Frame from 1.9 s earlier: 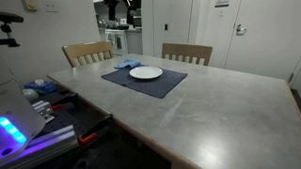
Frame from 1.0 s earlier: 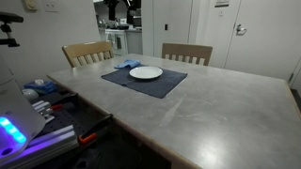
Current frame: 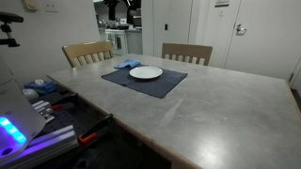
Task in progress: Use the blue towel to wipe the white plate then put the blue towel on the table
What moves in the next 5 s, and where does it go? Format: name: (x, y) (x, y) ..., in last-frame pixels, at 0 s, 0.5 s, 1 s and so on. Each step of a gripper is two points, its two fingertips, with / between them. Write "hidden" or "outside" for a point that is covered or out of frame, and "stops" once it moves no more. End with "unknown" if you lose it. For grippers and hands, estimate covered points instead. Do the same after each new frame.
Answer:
gripper: (132, 25)/(115, 21) (132, 25)/(115, 21) (132, 25)/(115, 21) (132, 25)/(115, 21) (132, 24)/(114, 21) (130, 24)/(112, 21) (127, 23)/(107, 19) (127, 21)/(107, 17) (121, 23)/(101, 19) (114, 28)/(95, 25) (115, 30)/(97, 27)

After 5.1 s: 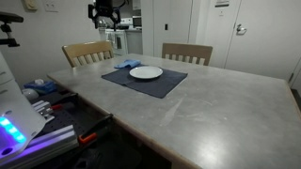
gripper: (115, 31)/(98, 28) (116, 30)/(99, 28) (116, 28)/(102, 27) (122, 33)/(109, 32) (126, 45)/(115, 44) (124, 56)/(114, 53) (128, 58)/(118, 56) (129, 59)/(118, 58) (132, 62)/(122, 62) (133, 64)/(123, 64) (132, 65)/(124, 64)

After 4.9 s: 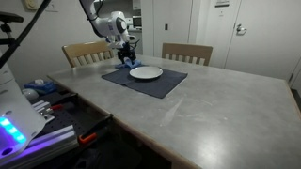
blue towel: (128, 64) (128, 64) (128, 59) (127, 53) (126, 47) (133, 43) (136, 51) (140, 59) (135, 67) (134, 67) (133, 69)
gripper: (133, 65)/(124, 64) (130, 65)/(125, 64) (128, 64)/(127, 64) (126, 60)/(125, 60) (125, 46)/(124, 46) (133, 41)/(132, 41) (136, 49)/(135, 49) (142, 56)/(141, 56) (134, 64)/(134, 64) (133, 65)/(133, 65) (133, 69)/(132, 68)

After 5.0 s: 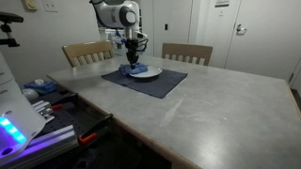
blue towel: (133, 69) (137, 69) (141, 69) (145, 70) (148, 71) (138, 71) (137, 68) (141, 65) (149, 68) (145, 69) (139, 69)
gripper: (133, 69)/(132, 68) (136, 68)/(135, 67) (141, 67)/(140, 67) (147, 68)/(146, 67) (151, 71)/(150, 70) (138, 71)/(138, 70) (137, 66)/(137, 65) (141, 62)/(140, 62) (149, 67)/(148, 66) (155, 71)/(155, 71) (143, 71)/(143, 70)

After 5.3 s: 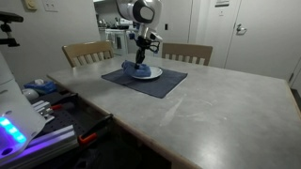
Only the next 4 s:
blue towel: (136, 69) (134, 60) (129, 51) (124, 56) (126, 61) (126, 65) stops
gripper: (137, 69)/(137, 69) (136, 57)/(136, 57) (124, 47)/(124, 46) (126, 54)/(125, 54) (125, 60)/(124, 60) (126, 64)/(125, 64) (128, 64)/(124, 63) (133, 51)/(125, 49) (132, 40)/(122, 40)

